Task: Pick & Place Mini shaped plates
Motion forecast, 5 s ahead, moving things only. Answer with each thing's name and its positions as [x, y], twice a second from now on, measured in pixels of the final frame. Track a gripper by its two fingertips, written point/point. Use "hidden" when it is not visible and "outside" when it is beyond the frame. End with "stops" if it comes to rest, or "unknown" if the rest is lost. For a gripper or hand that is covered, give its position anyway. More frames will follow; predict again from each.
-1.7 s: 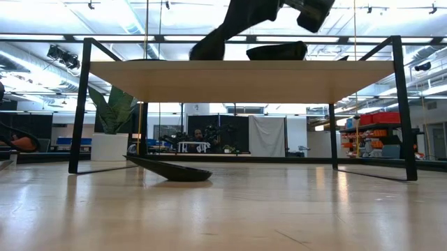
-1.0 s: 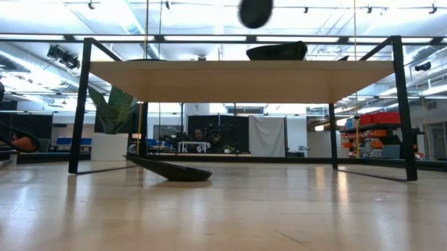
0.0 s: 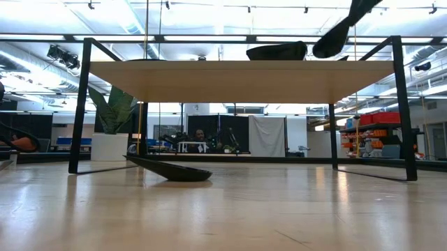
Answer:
black teardrop mini plate: [332, 40] [328, 52] [329, 58] [331, 61] stops
robot's right gripper: [350, 24]/[350, 24] [347, 50]/[347, 50] [342, 51]/[341, 51] [347, 52]/[337, 49] [330, 18]/[313, 13] outside outside outside outside outside outside

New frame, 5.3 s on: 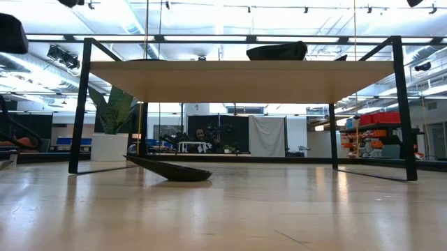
black curved mini dish: [2, 165] [2, 165] [2, 165] [2, 165] hidden hidden hidden hidden hidden [158, 14] [160, 29]
robot's left gripper: outside outside outside outside outside outside outside outside outside [157, 26]/[157, 26] [160, 33]/[160, 33]

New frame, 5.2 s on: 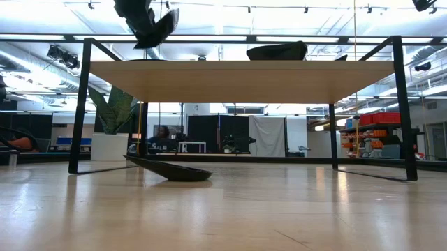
black curved mini dish: [159, 31] [162, 42] [153, 57] [147, 61] stops
robot's left gripper: [157, 37]/[157, 37] [158, 54]/[158, 54] [159, 57]/[158, 55] [158, 60]/[155, 55] [131, 19]/[126, 9] outside outside outside outside outside outside

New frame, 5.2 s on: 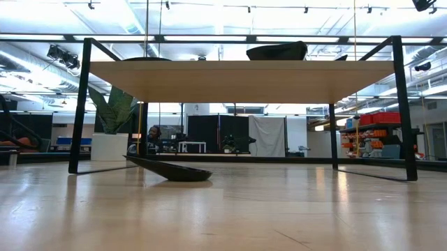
black square mini plate: hidden hidden hidden hidden [99, 2] [164, 1] hidden [204, 11] [212, 33] [213, 49] [212, 56]
robot's left gripper: outside outside outside outside outside outside outside [195, 7]/[195, 7] [211, 33]/[211, 33] [213, 47]/[213, 47] [211, 55]/[210, 55]

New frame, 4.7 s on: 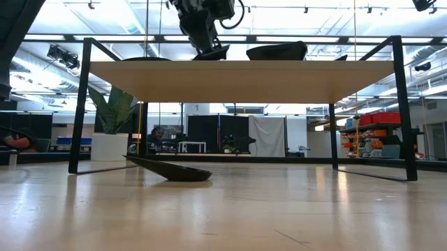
robot's left gripper: [210, 52]/[210, 52] [211, 56]/[210, 55] [212, 64]/[208, 58] [209, 54]/[204, 44] [179, 20]/[168, 3] outside outside outside [106, 73]/[72, 65] [133, 132]/[108, 149] [130, 168]/[112, 189]

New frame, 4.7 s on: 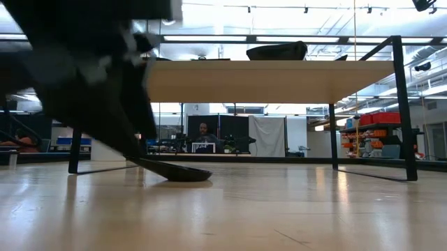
black teardrop mini plate: [172, 170] [170, 171] [162, 169] [190, 125] [267, 28] [322, 2] [379, 28] [403, 64] [404, 90] [399, 140] [415, 167]
robot's left gripper: [145, 142]/[127, 161] [132, 167]/[115, 188] [118, 183]/[117, 184] [141, 140]/[141, 141] [234, 32]/[234, 32] outside [348, 48]/[348, 48] [368, 74]/[369, 74] [366, 82]/[366, 82] [346, 165]/[346, 165] [373, 179]/[373, 179]

